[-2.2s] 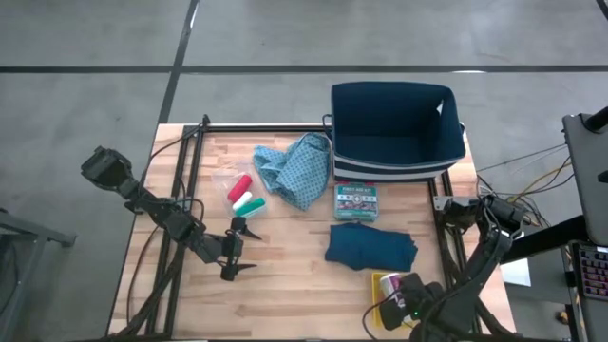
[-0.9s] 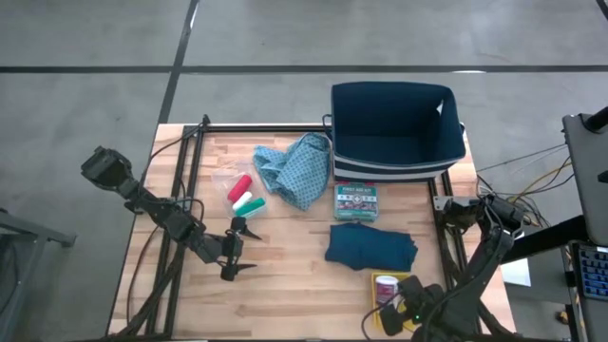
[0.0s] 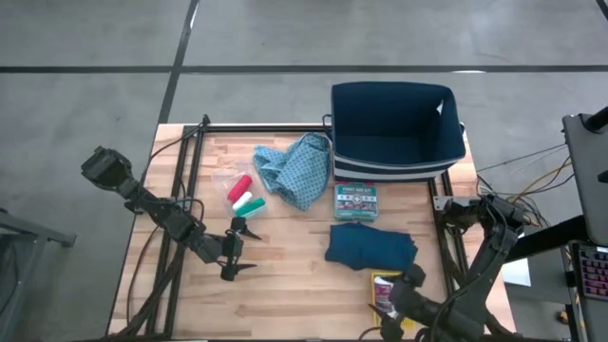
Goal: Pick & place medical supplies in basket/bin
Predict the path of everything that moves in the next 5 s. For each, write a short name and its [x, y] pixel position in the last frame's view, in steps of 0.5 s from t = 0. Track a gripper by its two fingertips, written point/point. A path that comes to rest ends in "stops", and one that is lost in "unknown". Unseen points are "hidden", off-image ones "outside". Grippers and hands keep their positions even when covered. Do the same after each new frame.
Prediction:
robot's right gripper: [370, 303]/[381, 279] [361, 297]/[370, 270] [345, 283]/[353, 257] [325, 302]/[322, 275] [316, 290]/[308, 264] [313, 262]/[306, 237] [314, 221]/[310, 196] [334, 217]/[338, 194] [339, 229]/[343, 203] [352, 240]/[356, 214] [353, 254]/[355, 228]

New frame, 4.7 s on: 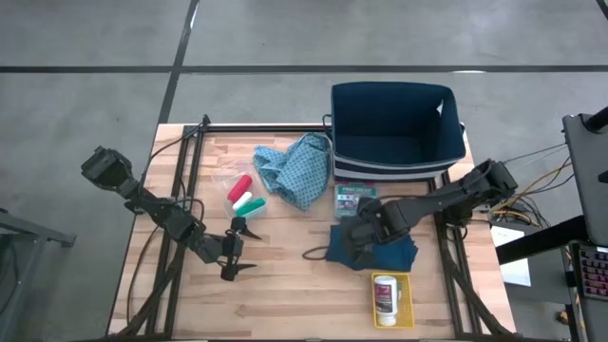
robot's right gripper: [353, 246]/[357, 220] [351, 254]/[354, 228] [352, 256]/[356, 232] [353, 258]/[358, 235] [354, 258]/[359, 235] [352, 258]/[357, 235] [353, 254]/[356, 238] [354, 250]/[356, 242] [354, 249]/[355, 243] [352, 244]/[353, 237] [354, 234]/[355, 228]

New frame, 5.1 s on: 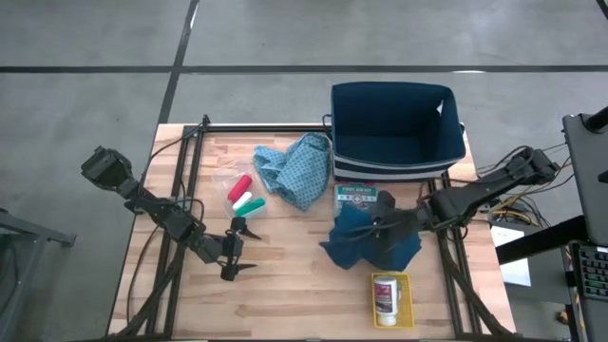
dark blue folded cloth: [371, 239] [370, 213] [362, 183] [388, 141] [407, 112] [417, 103] [417, 106] [408, 117] [399, 128] [394, 136] [390, 143]
robot's right gripper: [356, 232]/[357, 226] [362, 203]/[365, 197] [370, 175]/[372, 168] [399, 134]/[405, 127] [416, 100]/[425, 95] [434, 80]/[443, 78] [416, 94]/[425, 91] [401, 106]/[408, 103] [399, 118]/[405, 116] [389, 128]/[395, 126] [382, 136]/[388, 134]

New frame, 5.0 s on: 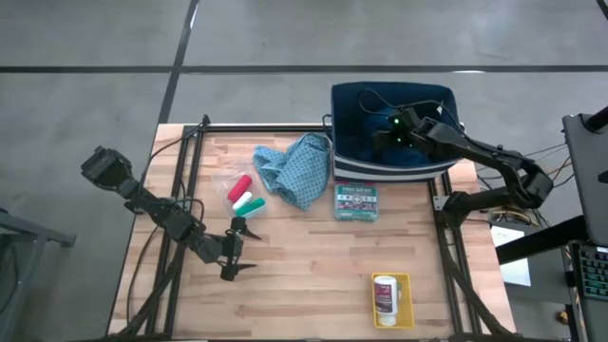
dark blue folded cloth: [390, 143] [389, 144] [387, 147] [385, 150] [385, 150] [385, 150] [385, 150] [385, 150] [385, 150] [382, 149] [379, 149]
robot's right gripper: [382, 136]/[388, 134] [377, 140]/[383, 139] [376, 150]/[382, 148] [375, 155]/[381, 153] [375, 156]/[381, 154] [373, 156]/[382, 153] [369, 157]/[382, 153] [368, 157]/[382, 152] [368, 156]/[382, 152] [368, 145]/[381, 141] [371, 130]/[384, 125]

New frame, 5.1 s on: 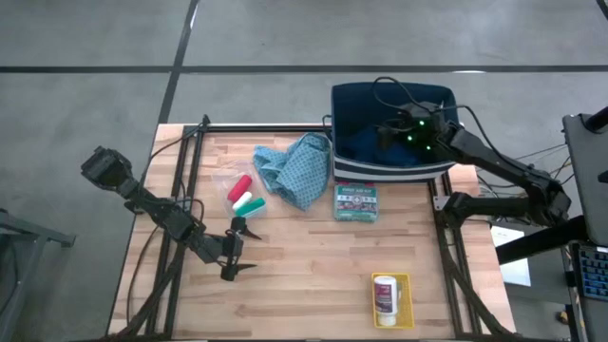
robot's right gripper: [372, 128]/[384, 123] [373, 121]/[383, 115] [369, 126]/[372, 117] [368, 159]/[364, 141] [361, 191]/[354, 169] [339, 204]/[333, 183] [315, 208]/[314, 188] [310, 213]/[309, 193] stops

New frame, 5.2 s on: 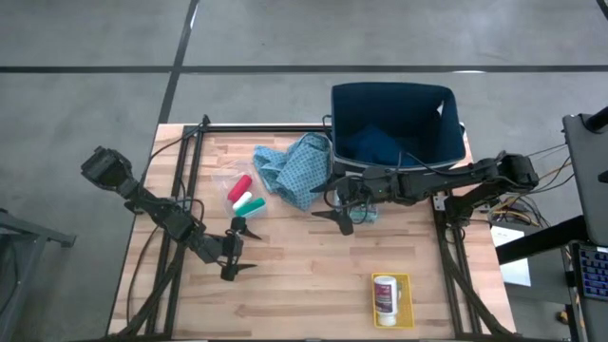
robot's left gripper: [261, 240]/[256, 266] [261, 240]/[256, 266] [260, 233]/[262, 257] [265, 245]/[266, 272] [264, 205]/[274, 230] [267, 175]/[280, 193] [271, 161]/[286, 178] [281, 151]/[297, 168] [295, 152]/[309, 168] [291, 156]/[306, 170] [292, 159]/[307, 173]

